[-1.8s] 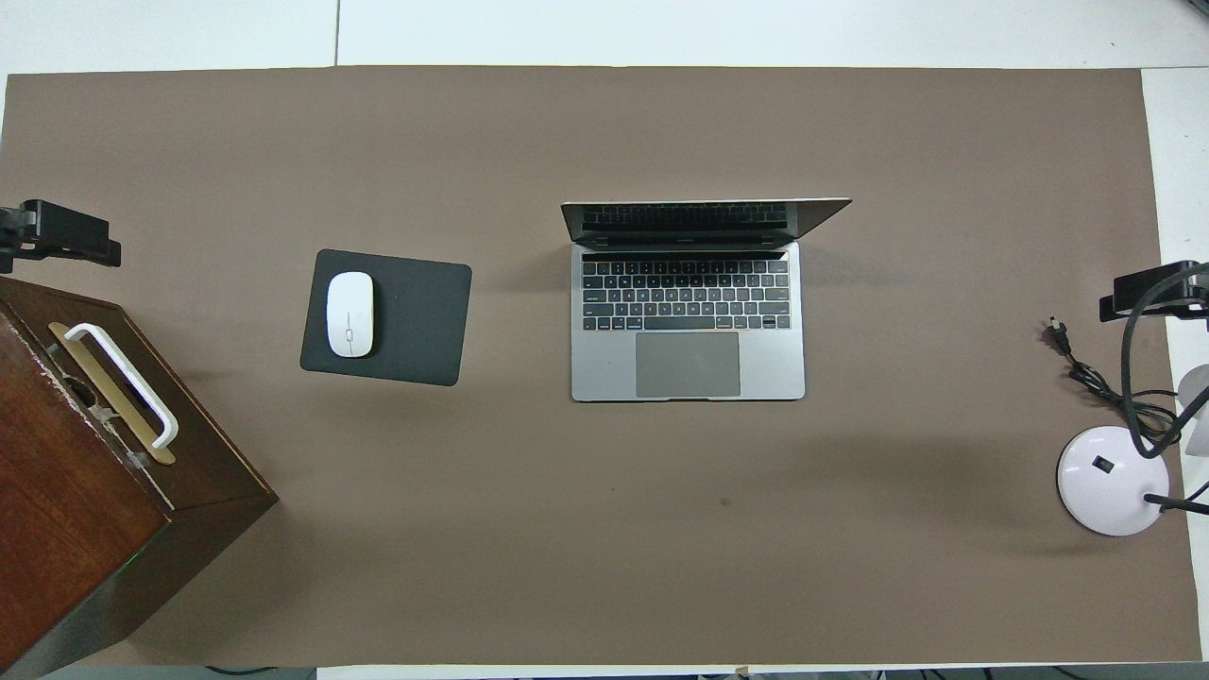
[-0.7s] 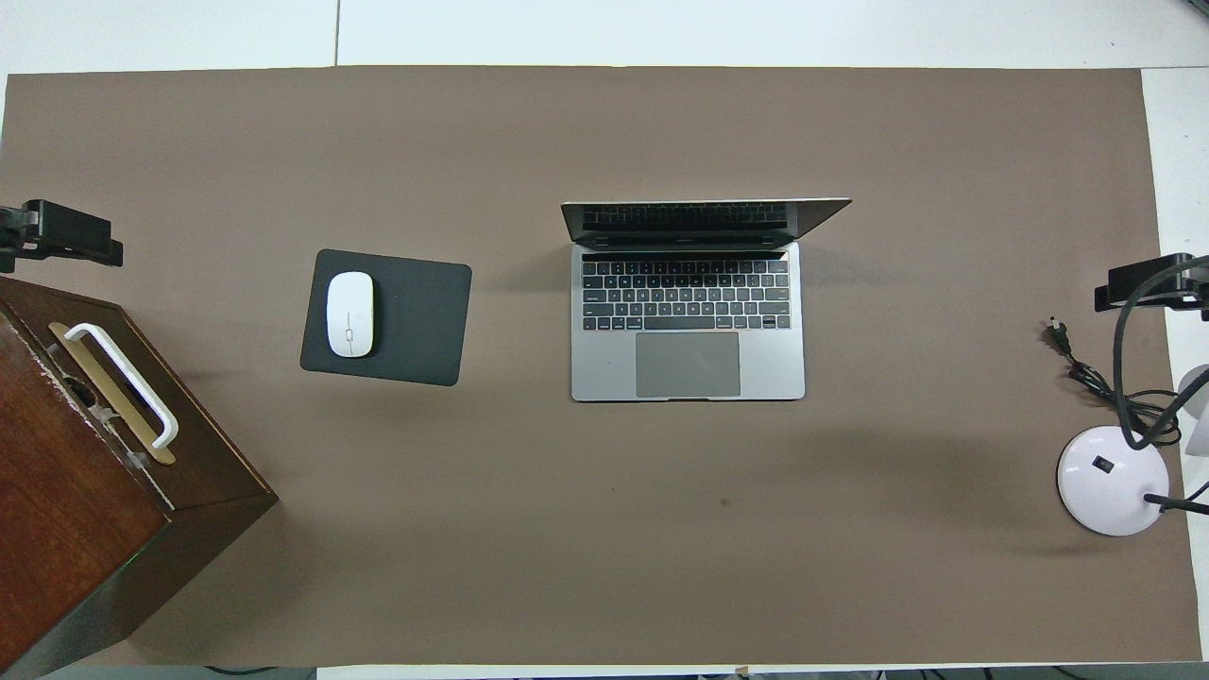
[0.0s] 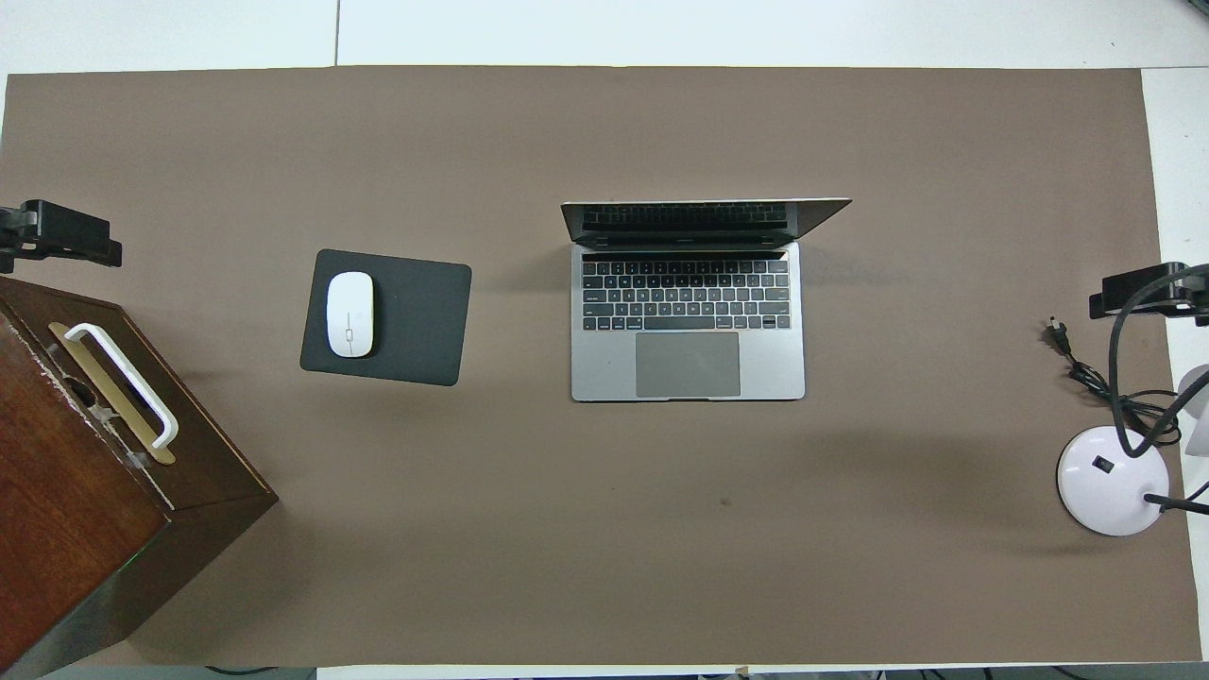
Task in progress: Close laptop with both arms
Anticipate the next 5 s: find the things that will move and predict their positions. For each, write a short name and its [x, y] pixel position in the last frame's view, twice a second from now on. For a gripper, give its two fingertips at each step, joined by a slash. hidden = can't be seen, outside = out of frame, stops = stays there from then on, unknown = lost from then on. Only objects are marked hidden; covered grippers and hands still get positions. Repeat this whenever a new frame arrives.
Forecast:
robot's left gripper: [107, 253]/[6, 260] [97, 252]/outside [85, 253]/outside [76, 260]/outside [46, 269]/[38, 269] [37, 235]/[36, 235] [68, 207]/[67, 207] [171, 236]/[170, 236] [285, 295]/[284, 295] [397, 334]/[396, 334] [473, 350]/[472, 350]
robot's right gripper: [1197, 312]/[1098, 306] [1201, 304]/[1101, 298] [1178, 292]/[1109, 288] [1174, 291]/[1111, 287] [1180, 291]/[1108, 287] [1153, 244]/[1150, 244] [1110, 144]/[1109, 144] [908, 125]/[907, 125] [807, 157]/[806, 157] [752, 184]/[751, 184] [745, 182]/[744, 182]

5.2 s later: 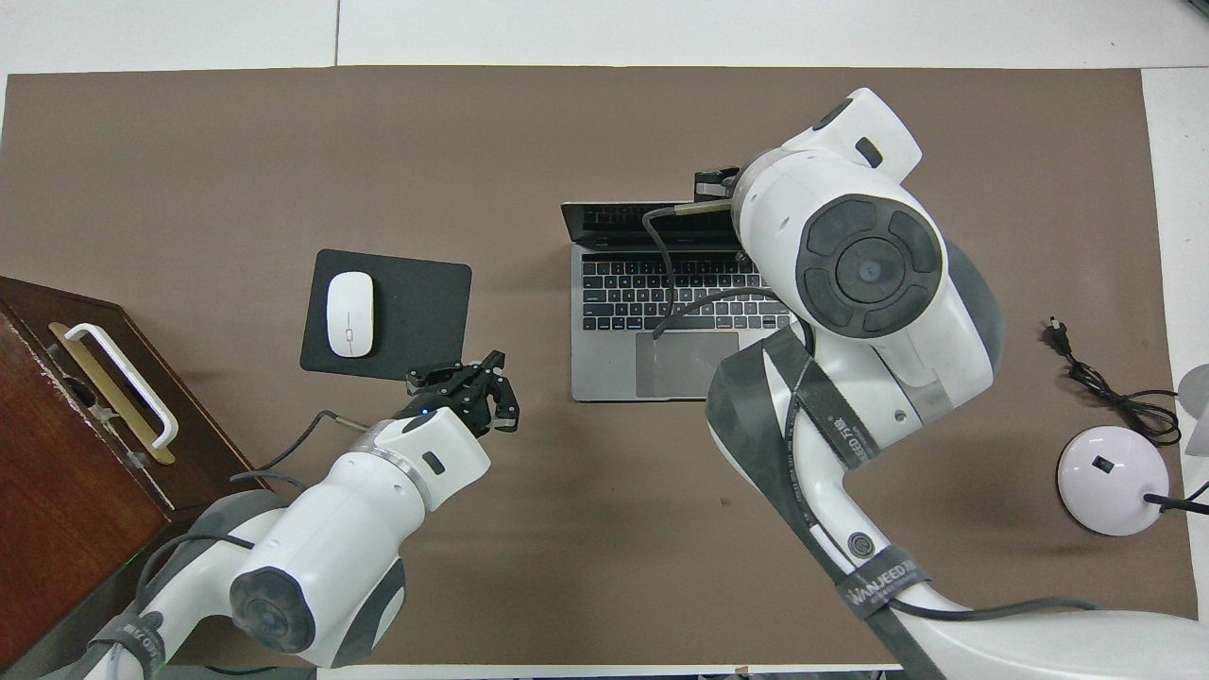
robot's left gripper: [498, 355]/[498, 354] [543, 365]/[543, 364] [572, 361]/[572, 360] [580, 354]/[579, 354] stops
robot's right gripper: [751, 173]/[751, 173] [746, 154]/[745, 154] [719, 142]/[719, 142] [714, 139]/[714, 139] [713, 150]/[712, 150] [712, 183]/[711, 183] [705, 249]/[704, 249] [719, 290]/[718, 290] [717, 312]/[716, 312] [712, 319]/[711, 319] [709, 324]/[709, 324]

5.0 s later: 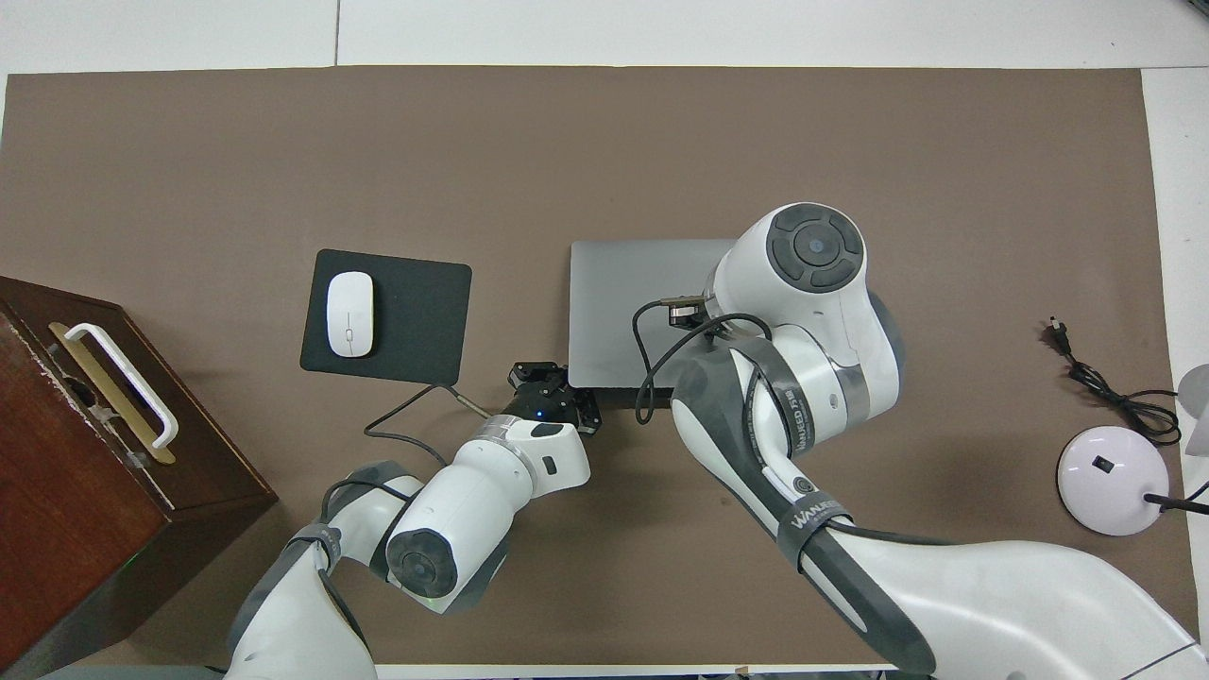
robot's left gripper: [582, 362]/[582, 361] [582, 362]/[582, 362] [582, 362]/[582, 362] [581, 361]/[581, 361] [576, 360]/[575, 359] [562, 370]/[562, 370] [555, 379]/[554, 379] [534, 398]/[533, 398] [465, 395]/[464, 395] [358, 383]/[358, 382] [163, 359]/[162, 359]
robot's right gripper: [709, 324]/[709, 324] [708, 327]/[707, 327] [733, 325]/[733, 325] [805, 283]/[804, 283] [993, 244]/[992, 244] [1115, 278]/[1114, 278] [1122, 318]/[1121, 318] [1118, 320]/[1118, 320] [1126, 319]/[1125, 319] [1121, 301]/[1120, 301] [1143, 296]/[1108, 295]

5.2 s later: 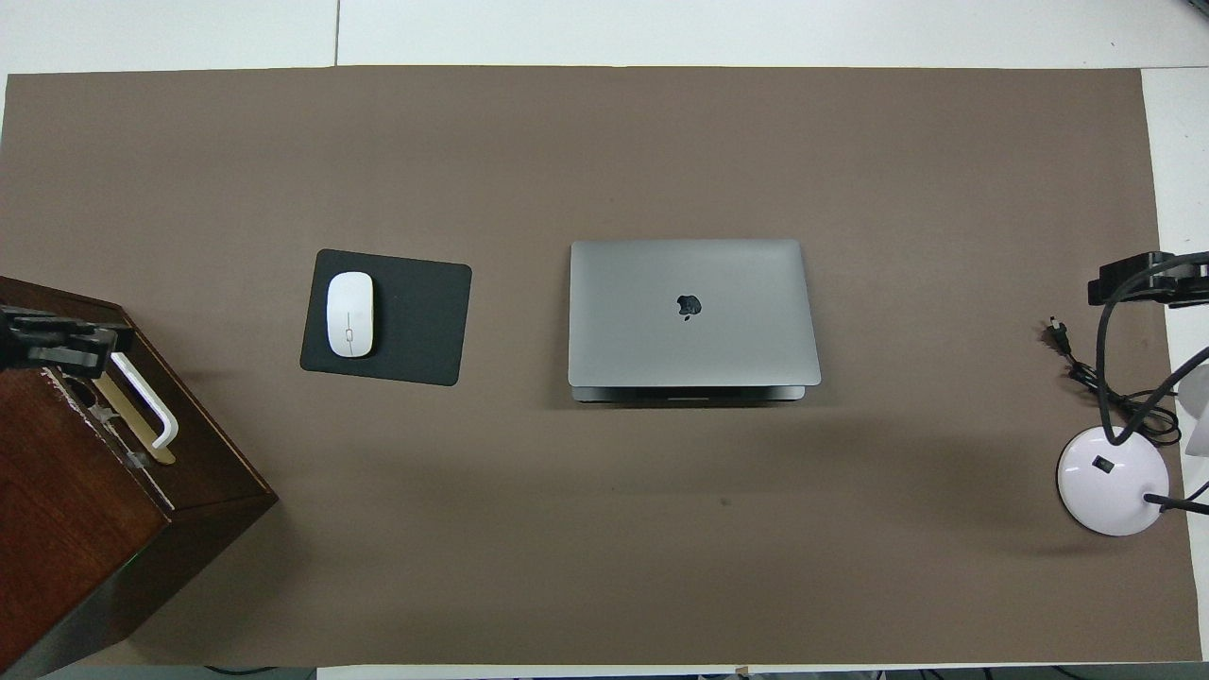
robot's left gripper: [121, 336]/[120, 336] [54, 299]/[19, 295] [67, 259]/outside [106, 237]/[13, 243] [131, 233]/[36, 247] [132, 238]/[37, 249] [126, 270]/[31, 280] [127, 280]/[32, 291] stops
robot's right gripper: [1167, 295]/[1097, 293] [1200, 282]/[1099, 278] [1201, 282]/[1100, 278] [1200, 289]/[1099, 285] stops

